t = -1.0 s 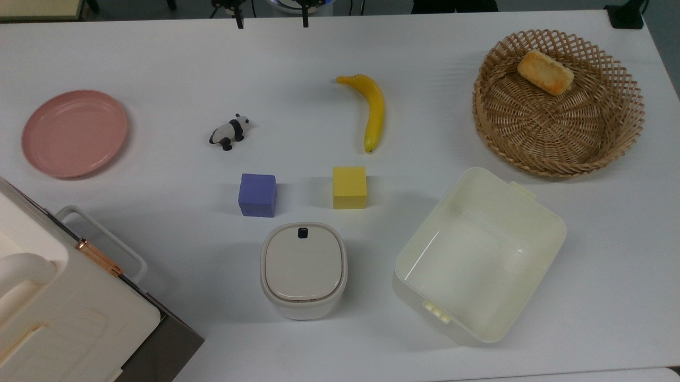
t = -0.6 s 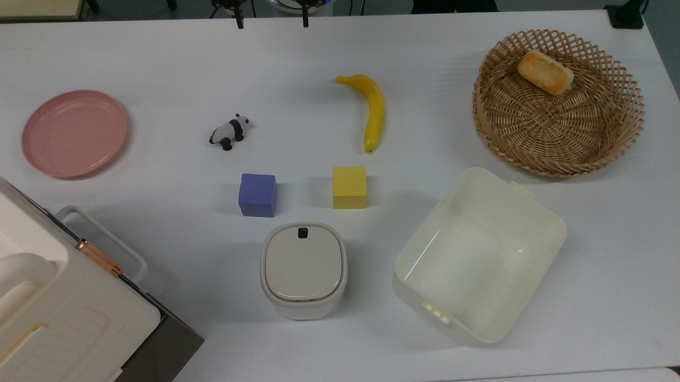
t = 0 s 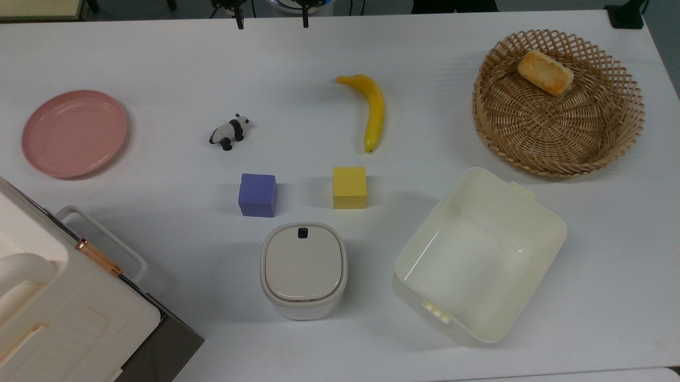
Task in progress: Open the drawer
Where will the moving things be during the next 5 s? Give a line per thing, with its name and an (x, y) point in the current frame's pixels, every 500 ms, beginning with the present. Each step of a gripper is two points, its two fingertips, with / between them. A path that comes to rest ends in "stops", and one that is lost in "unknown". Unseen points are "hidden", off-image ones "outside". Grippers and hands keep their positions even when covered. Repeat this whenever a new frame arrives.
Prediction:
gripper: (244, 26)/(303, 25) (245, 28)/(303, 26) (246, 40)/(300, 22) (233, 55)/(282, 30) (177, 127)/(228, 106) (121, 172)/(172, 151) (92, 209)/(138, 190) (68, 225)/(115, 209) (77, 232)/(115, 216) (87, 242)/(114, 230) (100, 243)/(110, 238)

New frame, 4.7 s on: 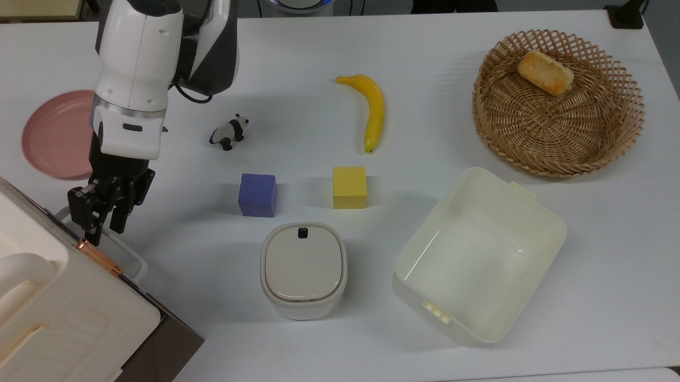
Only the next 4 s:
wooden drawer with white handle: (55, 278) (55, 278) (66, 268) (89, 248) (115, 226) (126, 219) stops
gripper: (91, 244)/(115, 233) (101, 243)/(109, 239) (103, 241)/(111, 237) (139, 210)/(146, 206) (168, 183)/(175, 180) (182, 183)/(197, 174) (188, 162)/(223, 148) (233, 108)/(285, 97) (249, 62)/(307, 58)

